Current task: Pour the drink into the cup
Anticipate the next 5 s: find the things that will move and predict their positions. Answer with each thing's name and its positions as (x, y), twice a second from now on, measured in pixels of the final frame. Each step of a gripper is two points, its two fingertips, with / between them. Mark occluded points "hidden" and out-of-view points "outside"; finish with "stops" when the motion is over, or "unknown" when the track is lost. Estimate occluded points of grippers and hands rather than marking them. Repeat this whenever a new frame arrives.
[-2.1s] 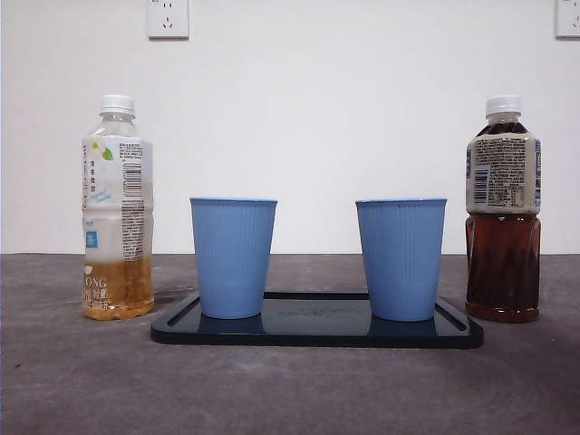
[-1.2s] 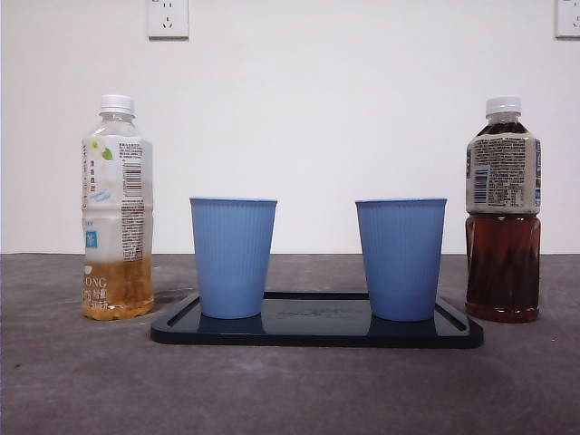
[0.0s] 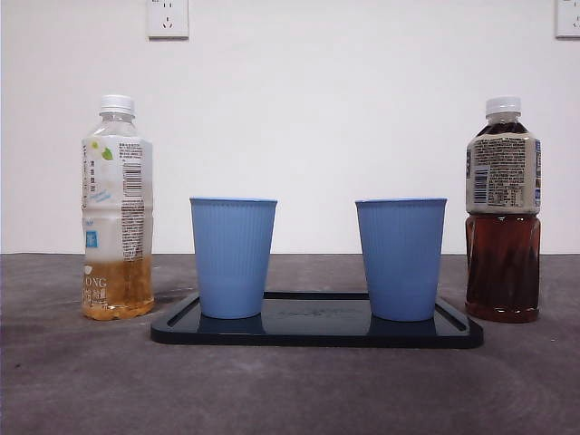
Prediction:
dark tea bottle: (503, 214) (503, 214) (503, 214) (503, 214) (504, 214) (507, 213) (534, 202) (549, 134) (546, 119) (536, 129) (535, 137)
right gripper: outside outside (521, 174)/(575, 201) (488, 224)/(555, 241) (473, 236)/(531, 248) (471, 234)/(514, 243) (503, 226)/(544, 232) (554, 166)/(578, 168) (575, 149)/(578, 148) (578, 154)/(578, 151) (578, 160)/(578, 156)

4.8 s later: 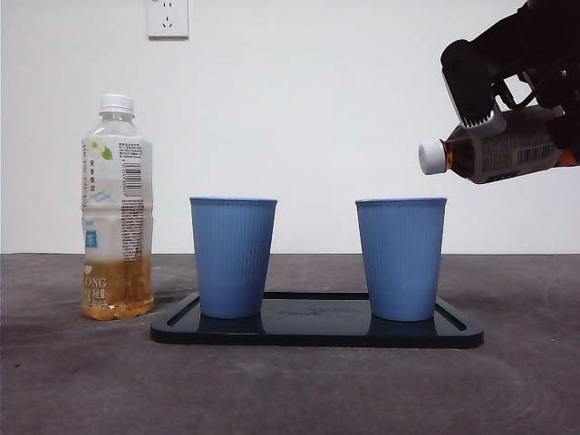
dark tea bottle: (535, 137) (536, 136) (530, 102) (523, 102) (507, 163) (492, 204) (492, 213) stops
left gripper: outside outside outside outside outside outside outside outside (88, 143)/(9, 177) (115, 182)/(38, 206) (146, 224)/(73, 240)
right gripper: (578, 160)/(578, 156) (578, 160)/(578, 155) (541, 129)/(568, 130) (506, 131)/(548, 134) (478, 188)/(519, 189) (463, 227)/(504, 228) (457, 242)/(513, 242) (474, 234)/(539, 234) (484, 146)/(550, 168) (497, 39)/(561, 88) (511, 2)/(571, 51)

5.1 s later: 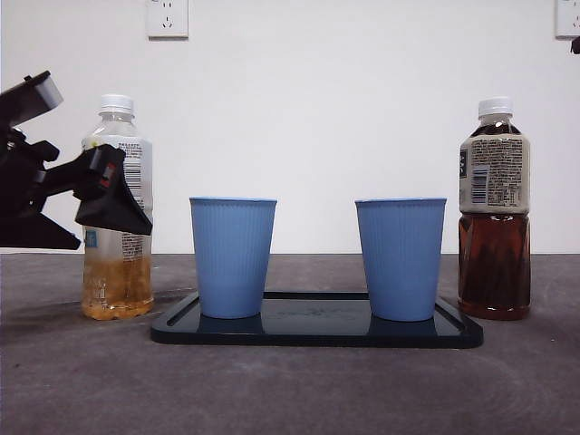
amber tea bottle with white label: (118, 212) (118, 212) (114, 211) (106, 198) (78, 171) (60, 112) (60, 80) (76, 114) (95, 133) (97, 135) (91, 114)
left gripper: (150, 230)/(79, 245) (162, 241)/(95, 252) (149, 244)/(106, 251) (138, 237)/(95, 241) (96, 216)/(54, 214) (55, 158)/(16, 158) (41, 120)/(5, 122) (41, 146)/(10, 144) (55, 160)/(26, 155) (57, 161)/(28, 156) (68, 143)/(32, 138)
right gripper: (512, 0)/(572, 47) (512, 0)/(572, 40) (512, 0)/(572, 40) (514, 0)/(574, 45) (515, 0)/(575, 47) (520, 6)/(578, 61) (527, 29)/(578, 81) (533, 43)/(578, 93) (536, 51)/(578, 100) (537, 53)/(578, 102) (539, 55)/(578, 104)

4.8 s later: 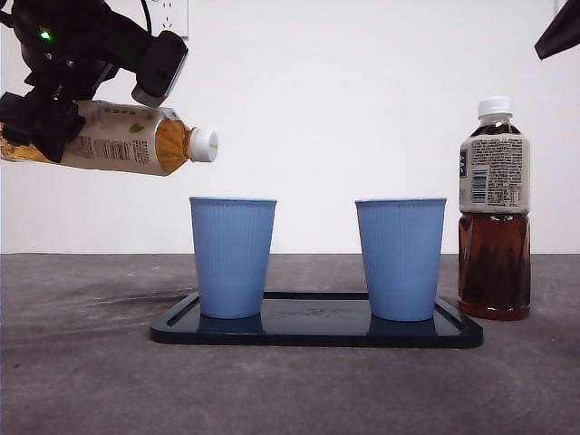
amber tea bottle with white label: (97, 135) (83, 87) (76, 67) (102, 151) (114, 195) (115, 211) stops
left gripper: (57, 161)/(28, 156) (81, 120)/(38, 116) (106, 106)/(53, 106) (136, 192)/(91, 199) (146, 233)/(104, 237) (152, 259)/(90, 264) (129, 251)/(46, 255) (72, 161)/(1, 179) outside outside outside
right gripper: (538, 54)/(578, 103) (539, 56)/(578, 105) (540, 58)/(578, 107) (540, 58)/(578, 107) (541, 60)/(578, 109) (542, 62)/(578, 110) (542, 62)/(578, 110) (545, 64)/(578, 112) (564, 74)/(578, 120) (575, 77)/(578, 123) (573, 73)/(578, 119)

